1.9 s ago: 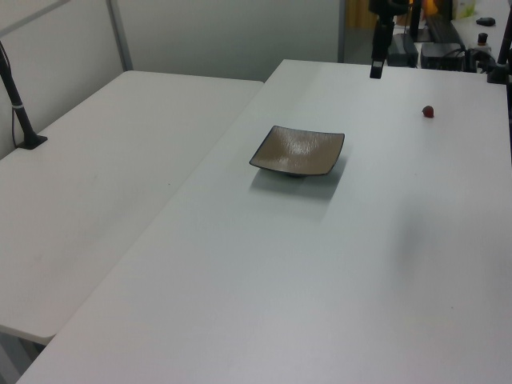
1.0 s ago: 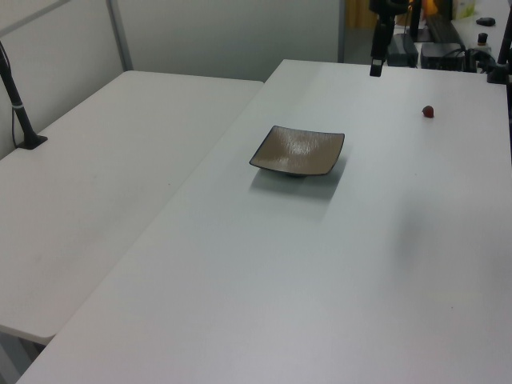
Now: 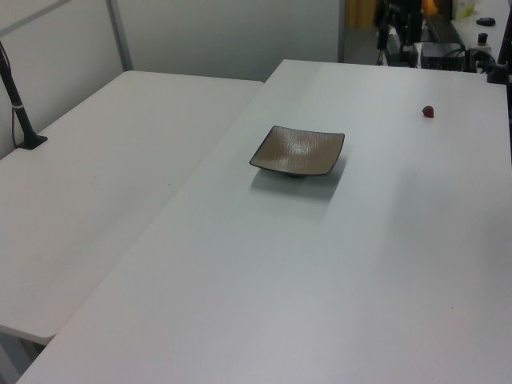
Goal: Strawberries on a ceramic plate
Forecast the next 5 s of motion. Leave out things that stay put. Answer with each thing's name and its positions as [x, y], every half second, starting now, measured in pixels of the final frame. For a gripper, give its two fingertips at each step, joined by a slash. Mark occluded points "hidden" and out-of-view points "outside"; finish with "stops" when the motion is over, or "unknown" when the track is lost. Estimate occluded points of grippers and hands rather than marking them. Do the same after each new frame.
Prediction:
red strawberry: [428, 112] [428, 112] [428, 112] [428, 112] [428, 112] [428, 112] [428, 112] [429, 112] [427, 109] [423, 99] [416, 79]
gripper: [382, 50]/[402, 62] [396, 43]/[414, 54] [401, 49]/[418, 60] [404, 69]/[421, 80] [412, 80]/[432, 90] [415, 91]/[436, 103] [422, 106]/[441, 115] [425, 109]/[432, 113] [425, 108]/[432, 112] [419, 96]/[426, 100] [414, 72]/[420, 76]

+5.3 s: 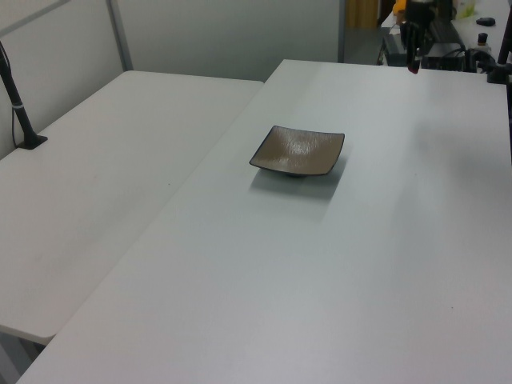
red strawberry: [413, 68] [399, 63] [373, 74] [340, 94] [313, 118] [297, 142] [296, 151] [296, 154] stops
gripper: [410, 63]/[415, 67] [399, 54]/[402, 58] [374, 69]/[374, 73] [338, 90]/[337, 94] [311, 114]/[309, 118] [296, 136]/[295, 141] [297, 144]/[294, 153] [296, 126]/[291, 143] [330, 89]/[326, 102] [381, 53]/[374, 65] [393, 53]/[385, 66]

